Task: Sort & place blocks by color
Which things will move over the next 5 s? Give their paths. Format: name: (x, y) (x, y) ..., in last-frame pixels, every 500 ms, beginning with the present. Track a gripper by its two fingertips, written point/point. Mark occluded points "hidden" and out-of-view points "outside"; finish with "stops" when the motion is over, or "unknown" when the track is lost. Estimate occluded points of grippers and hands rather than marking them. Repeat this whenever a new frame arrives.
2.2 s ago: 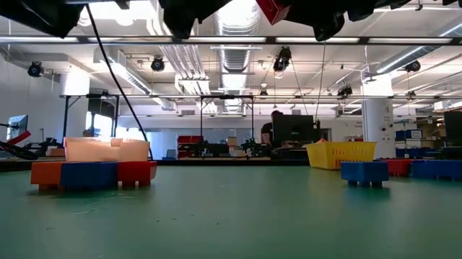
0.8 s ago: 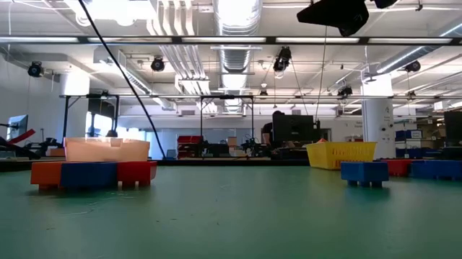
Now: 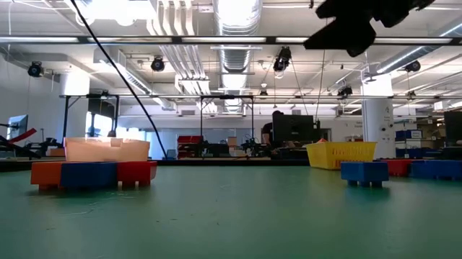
orange block: (53, 175) (53, 175) (53, 175) (53, 175) (53, 175) (53, 175) (54, 175) (73, 159) (151, 77) (207, 0) hidden
long blue block: (89, 176) (89, 176) (89, 176) (89, 176) (89, 176) (89, 176) (89, 176) (93, 176) (108, 176) stops
red block: (136, 173) (136, 173) (136, 173) (136, 173) (136, 173) (136, 173) (136, 173) (139, 173) (149, 173) stops
robot's left gripper: outside outside (96, 128)/(79, 130) (84, 139)/(61, 140) (83, 140)/(52, 142) (85, 143)/(47, 143) (87, 159)/(47, 163) (92, 167)/(67, 175) (178, 55)/(181, 35) outside outside
robot's right gripper: (316, 14)/(305, 45) (326, 39)/(316, 64) (330, 47)/(319, 69) (330, 47)/(319, 69) (330, 47)/(319, 69) (330, 47)/(319, 69) (330, 47)/(319, 69) (335, 49)/(320, 69) (315, 17)/(298, 21) outside outside

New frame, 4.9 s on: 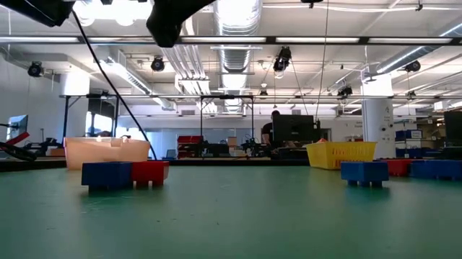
orange block: hidden hidden hidden hidden (291, 77) (340, 121) hidden hidden hidden hidden hidden
red block: (149, 173) (149, 173) (149, 173) (149, 173) (149, 173) (149, 173) (149, 173) (149, 173) (149, 173) (123, 110) hidden
robot's left gripper: outside outside outside (221, 15)/outside (199, 29)/outside (194, 50)/(198, 21) (165, 121)/(158, 104) (157, 150)/(146, 156) (162, 162)/(153, 171) (167, 142)/(164, 144) outside
robot's right gripper: outside outside outside outside (296, 88)/(298, 85) (328, 123)/(338, 119) (316, 111)/(327, 112) (317, 89)/(324, 96) stops

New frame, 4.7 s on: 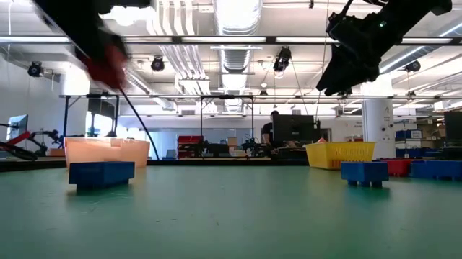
long blue block: (102, 175) (102, 175) (102, 175) (102, 175) (102, 175) (94, 173) (147, 94) (124, 108) (122, 106) (121, 103) (119, 101)
robot's left gripper: (117, 83)/(105, 61) outside outside (101, 119)/(139, 100) (94, 153)/(130, 147) (98, 177)/(113, 178) (146, 98)/(154, 97) (121, 111)/(128, 111) (112, 128)/(119, 126) (121, 112)/(126, 109) (118, 110)/(124, 110)
robot's right gripper: (318, 89)/(325, 94) (318, 90)/(325, 94) (321, 87)/(326, 93) (323, 89)/(325, 91) (323, 90)/(324, 90) (315, 82)/(316, 83) (296, 73)/(301, 70) (303, 69)/(314, 72) (304, 65)/(315, 74) stops

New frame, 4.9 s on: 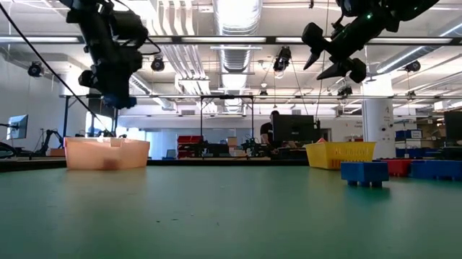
small red block: hidden hidden hidden hidden hidden hidden hidden hidden (127, 132) (131, 74) hidden
robot's left gripper: (120, 105)/(125, 102) (118, 143)/(124, 144) (108, 123)/(115, 117) (112, 143)/(115, 142) (106, 152)/(113, 150) (102, 156)/(109, 155) (105, 155)/(112, 153) (107, 160)/(111, 159) (119, 142)/(124, 141) (132, 76)/(139, 71) outside
robot's right gripper: (305, 68)/(316, 76) (305, 67)/(316, 76) (305, 67)/(316, 76) (305, 67)/(316, 76) (304, 65)/(315, 74) (304, 65)/(315, 74) (304, 65)/(315, 74) (304, 66)/(315, 75) (304, 66)/(315, 75) (297, 66)/(307, 74) (292, 65)/(300, 73)

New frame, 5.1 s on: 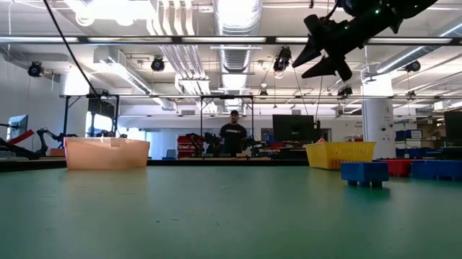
square blue block: (365, 173) (365, 173) (365, 173) (365, 173) (365, 173) (365, 173) (355, 168) (245, 135) (142, 122) (112, 147) hidden
robot's left gripper: outside outside outside (128, 25)/(138, 2) (137, 32)/(150, 18) (138, 34)/(150, 20) (138, 33)/(151, 20) outside outside stops
robot's right gripper: (293, 66)/(301, 75) (318, 66)/(324, 77) (331, 53)/(339, 71) (336, 73)/(353, 91) (340, 108)/(364, 121) (348, 163)/(383, 168) (352, 184)/(369, 186) (216, 129)/(225, 136) (139, 110)/(144, 116) (127, 114)/(138, 129) (177, 93)/(190, 106)

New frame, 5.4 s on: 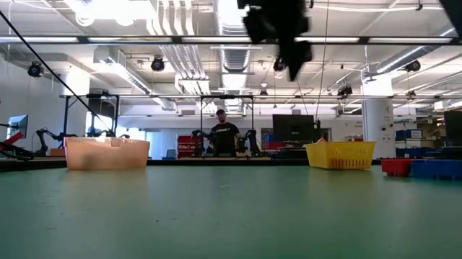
long red block: (398, 167) (398, 167) (394, 167) (359, 142) hidden hidden hidden hidden hidden hidden hidden
robot's right gripper: (284, 68)/(292, 85) (398, 138)/(384, 143) (400, 181)/(384, 180) (367, 169)/(362, 168) (243, 6)/(245, 18) outside outside outside/(280, 15) (278, 18)/(284, 40) (283, 31)/(290, 52) (338, 58)/(358, 79)

